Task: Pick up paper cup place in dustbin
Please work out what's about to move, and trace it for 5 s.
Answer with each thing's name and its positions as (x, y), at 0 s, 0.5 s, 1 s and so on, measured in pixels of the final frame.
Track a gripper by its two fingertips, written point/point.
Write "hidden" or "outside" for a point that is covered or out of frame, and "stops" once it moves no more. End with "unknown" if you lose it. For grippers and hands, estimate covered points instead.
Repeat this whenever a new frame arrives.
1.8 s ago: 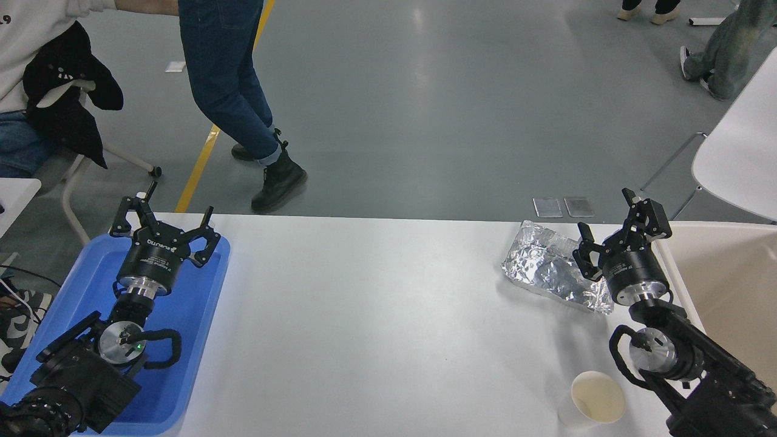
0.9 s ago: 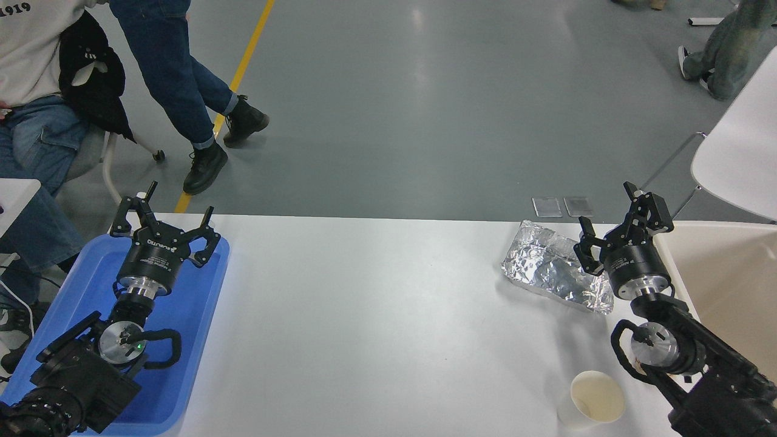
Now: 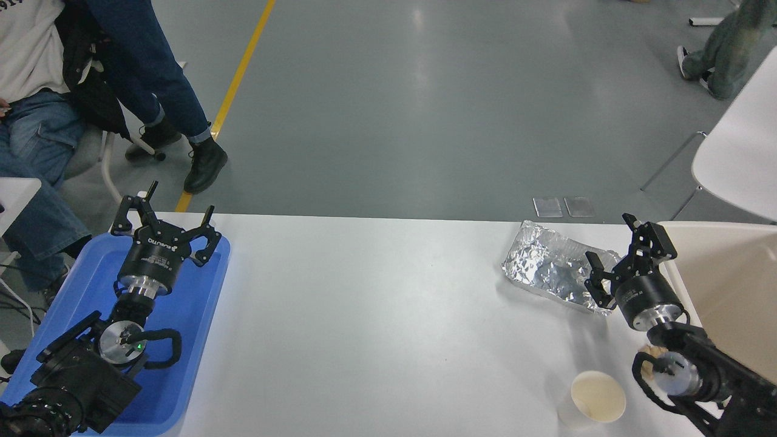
robot's right gripper: (622, 217)/(589, 251) (645, 212)/(643, 254) (640, 249)/(667, 287) (602, 223)/(656, 244) (599, 250)/(665, 243) (602, 264)/(667, 257) (621, 312)/(681, 320) (623, 346)/(675, 360) (644, 377)/(703, 394) (615, 376)/(668, 393) (591, 388)/(640, 401)

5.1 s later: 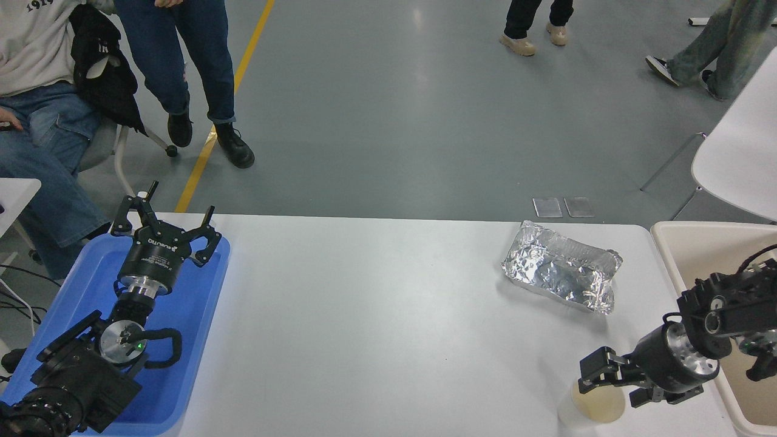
white paper cup: (591, 401) (586, 401) (589, 392) (605, 358) (624, 256) (650, 230) (716, 238) (756, 257) hidden hidden (747, 335)
robot's right gripper: (588, 391)/(633, 402) (607, 407)/(607, 407) (611, 401)/(611, 401) (633, 362)/(633, 362) (655, 264)/(655, 264) (682, 237)/(682, 237) (746, 244)/(746, 244) outside outside outside outside

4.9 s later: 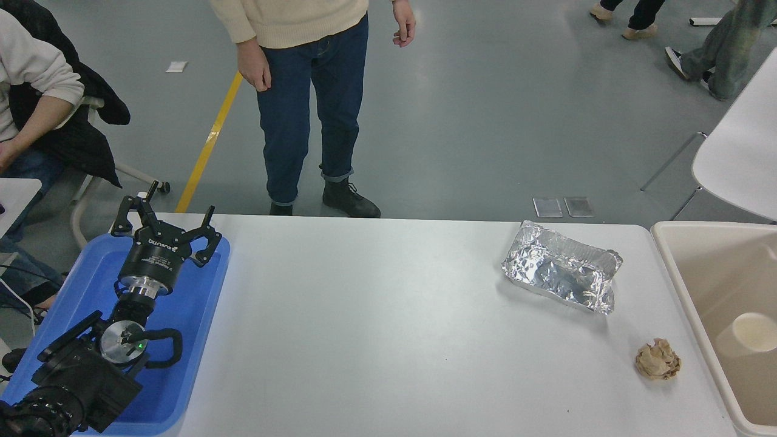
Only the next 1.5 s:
robot's right gripper: outside outside outside (707, 260)/(766, 283)

